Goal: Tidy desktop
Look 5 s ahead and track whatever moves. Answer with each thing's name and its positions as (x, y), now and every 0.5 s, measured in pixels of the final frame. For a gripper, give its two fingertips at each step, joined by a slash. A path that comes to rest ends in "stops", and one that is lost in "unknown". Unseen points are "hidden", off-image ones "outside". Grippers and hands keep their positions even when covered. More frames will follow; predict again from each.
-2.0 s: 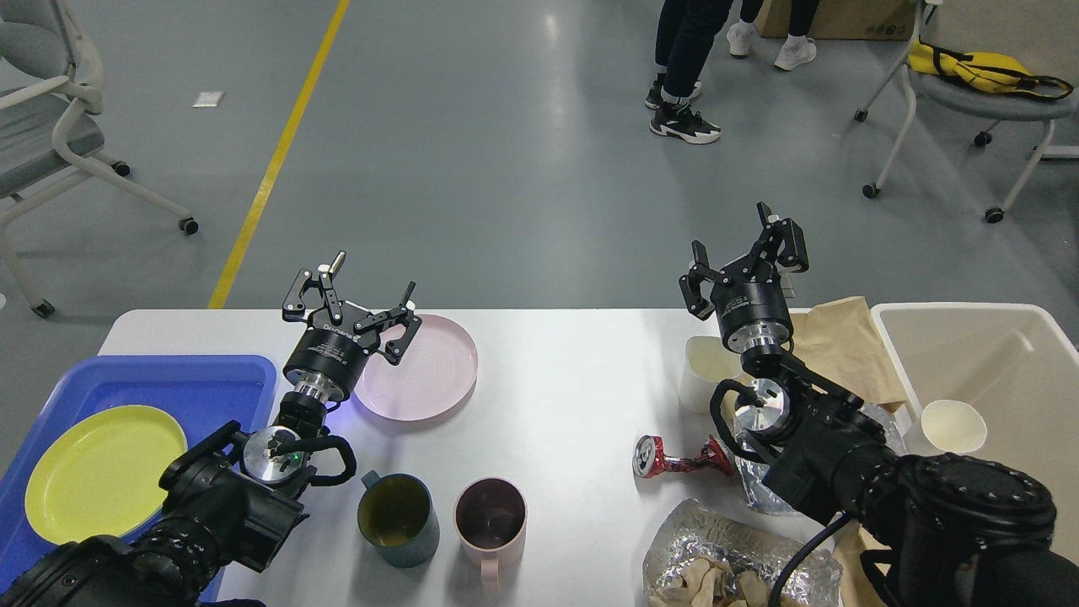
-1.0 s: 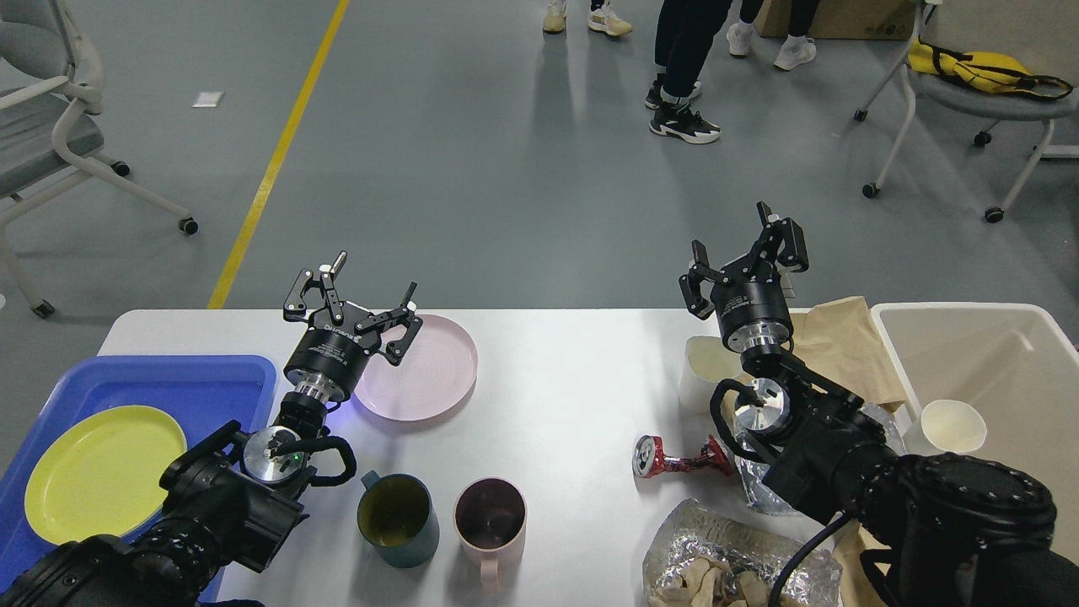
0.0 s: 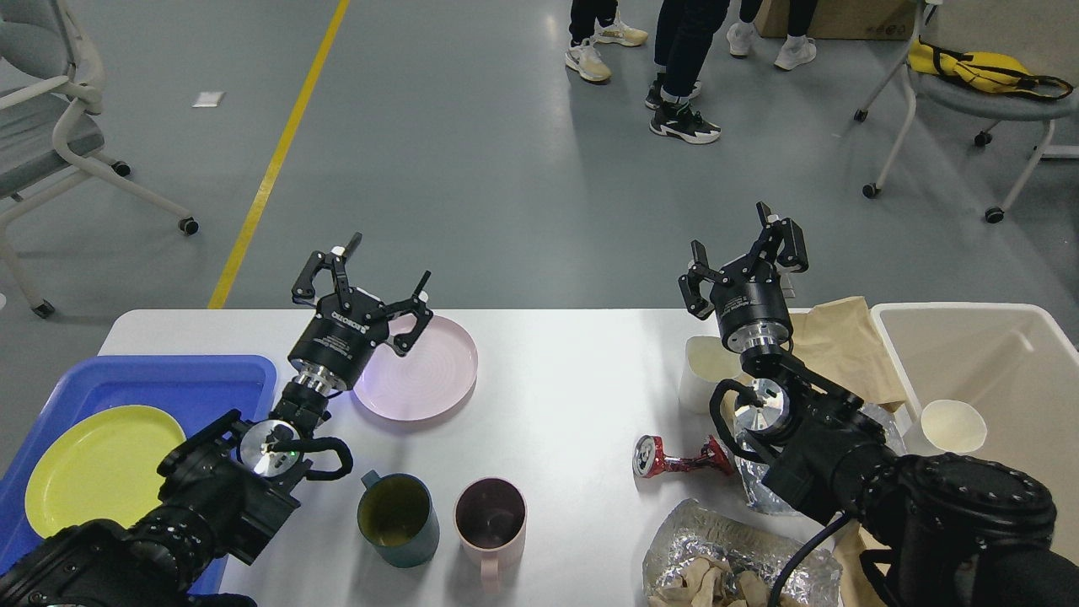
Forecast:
robot's left gripper: (367, 236)/(428, 271) (294, 120)/(354, 160) (242, 11)/(265, 84) (311, 40)/(264, 84) (315, 187)/(243, 196) (299, 327)/(218, 340) (334, 349)/(256, 363) (336, 351)/(258, 365) (338, 365)/(260, 378) (339, 384)/(262, 397) (373, 407)/(299, 423)

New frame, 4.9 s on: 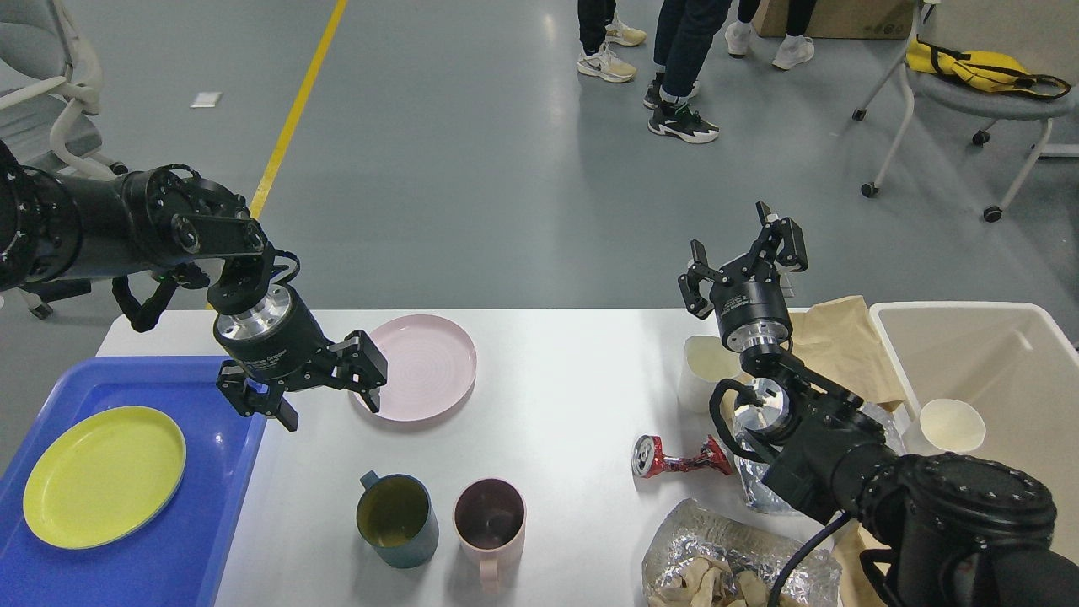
dark teal mug: (398, 518) (398, 518) (398, 518) (404, 523) (407, 528) (408, 529) (408, 529) (412, 532) (411, 536) (408, 540) (403, 548)
robot's left gripper: (371, 404)/(297, 419) (399, 435)/(326, 451) (365, 500)/(288, 498) (358, 493)/(285, 490) (355, 498)/(280, 494) (385, 504)/(312, 498) (400, 532)/(329, 526) (411, 540)/(349, 537) (393, 548)/(367, 546) (376, 550)/(376, 550) (372, 551)/(372, 551)

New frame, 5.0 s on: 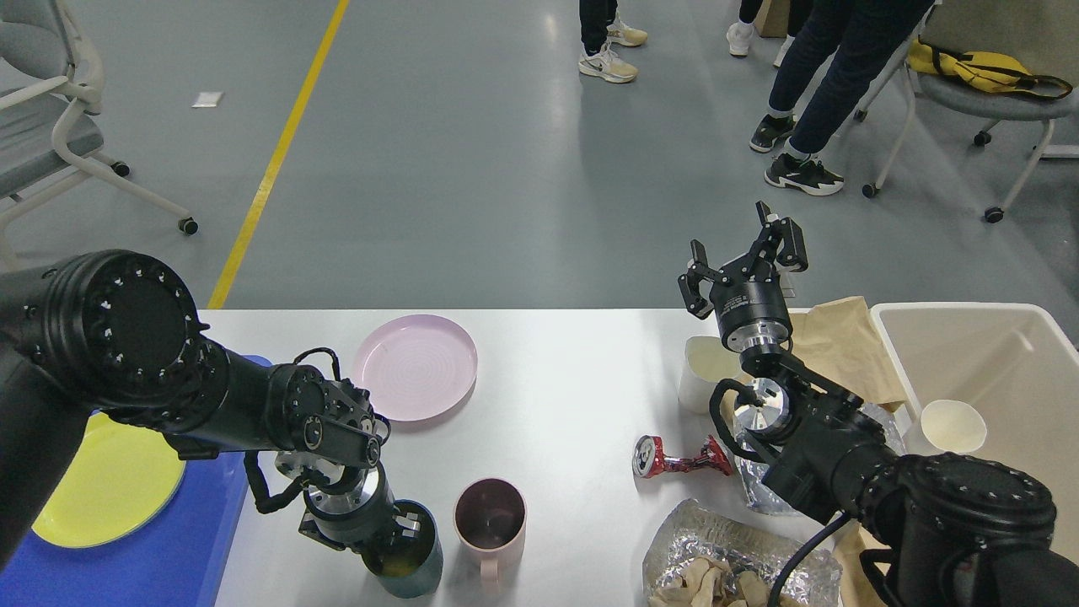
dark teal mug: (403, 548) (330, 503) (258, 459) (147, 441) (68, 504) (7, 564) (0, 572) (3, 566) (3, 566) (44, 568) (54, 574)
robot's left gripper: (372, 552)/(372, 552) (346, 476)/(346, 476) (299, 411)/(299, 411) (133, 460)/(132, 460) (27, 528)/(26, 529) outside outside outside outside (46, 579)/outside (44, 593)/outside

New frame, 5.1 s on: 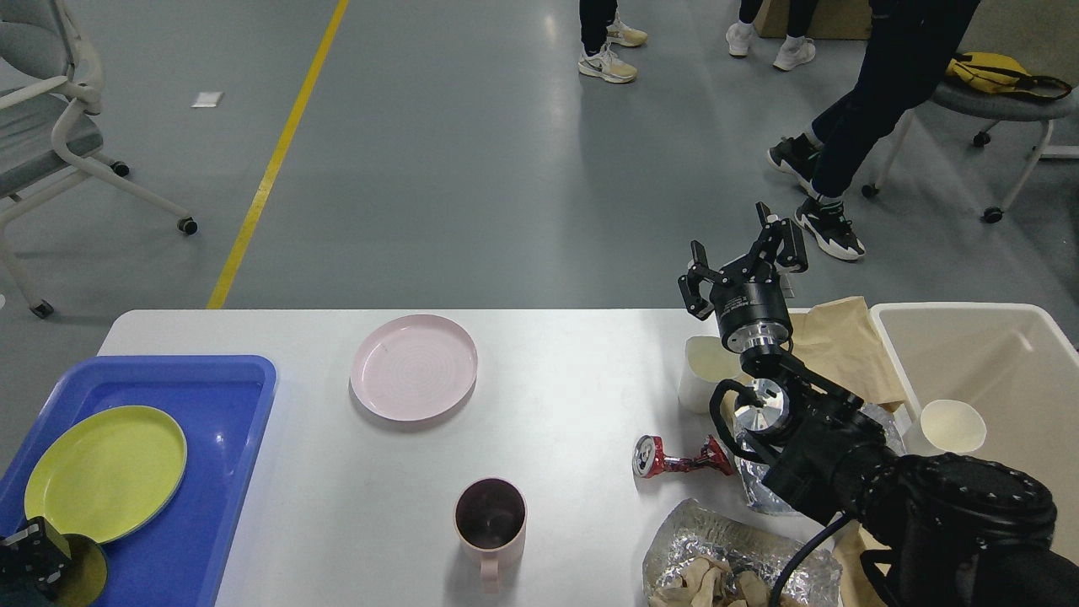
dark teal mug: (54, 575) (35, 579) (11, 584) (0, 584) stops
robot's left gripper: (41, 594)/outside outside outside outside outside (270, 174)/(185, 179) (435, 329)/(362, 315) (477, 476)/(410, 458) (490, 506)/(424, 493) (465, 511)/(403, 499) (457, 532)/(439, 528)

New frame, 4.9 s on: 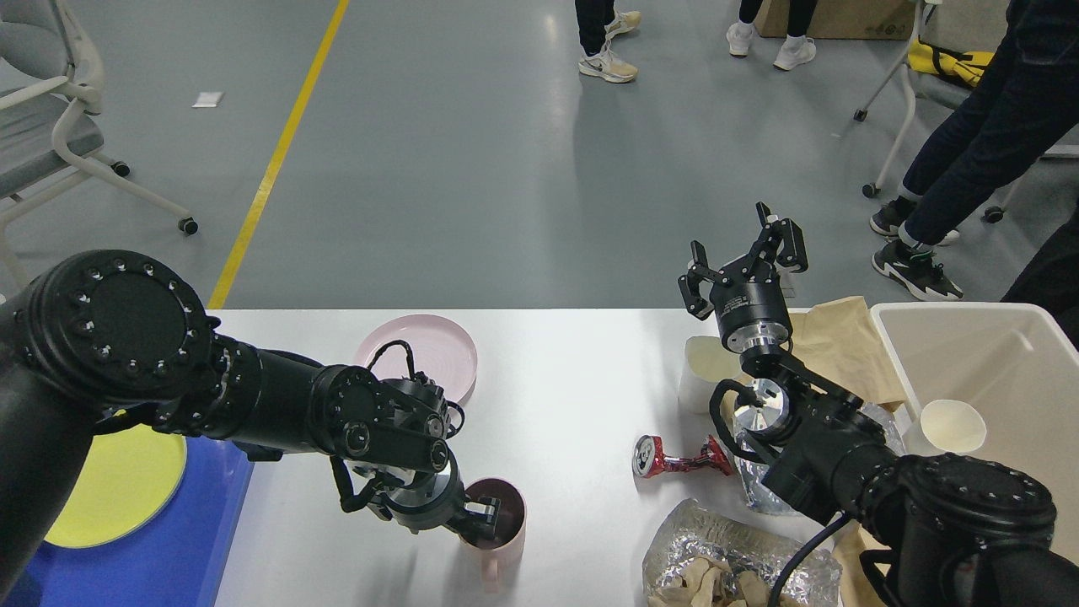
dark teal mug: (0, 583) (0, 583) (0, 583) (0, 583) (0, 583) (0, 583) (5, 583) (26, 583) (26, 577) (22, 569) (26, 560)
pink mug: (491, 528) (489, 543) (458, 519) (373, 464) (285, 474) (204, 534) (156, 571) (131, 573) (124, 574) stops
yellow plate: (106, 475) (106, 475) (106, 475) (106, 475) (106, 475) (106, 475) (112, 477) (137, 482) stops
robot's left gripper: (458, 526)/(424, 520) (453, 531)/(453, 531) (450, 540)/(450, 540) (357, 424)/(357, 424) (247, 477)/(247, 477) (160, 570)/(160, 570) (114, 590)/(113, 591) (83, 582)/(82, 582) (108, 575)/(50, 583) (127, 564)/(30, 576) (223, 528)/(130, 548)

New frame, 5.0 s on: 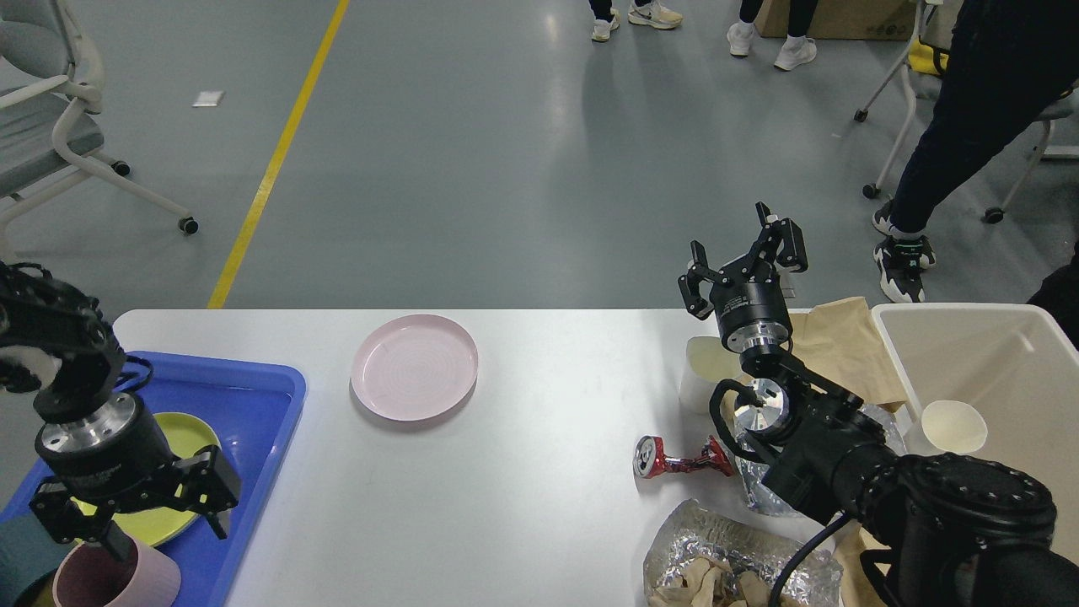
robot's left gripper: (216, 533)/(122, 552) (273, 318)/(183, 335) (305, 396)/(228, 423) (364, 409)/(311, 454) (350, 392)/(316, 448) (354, 389)/(327, 444) (362, 385)/(340, 439) (362, 389)/(345, 432) (361, 387)/(347, 414) (365, 395)/(355, 411) (368, 399)/(361, 410)

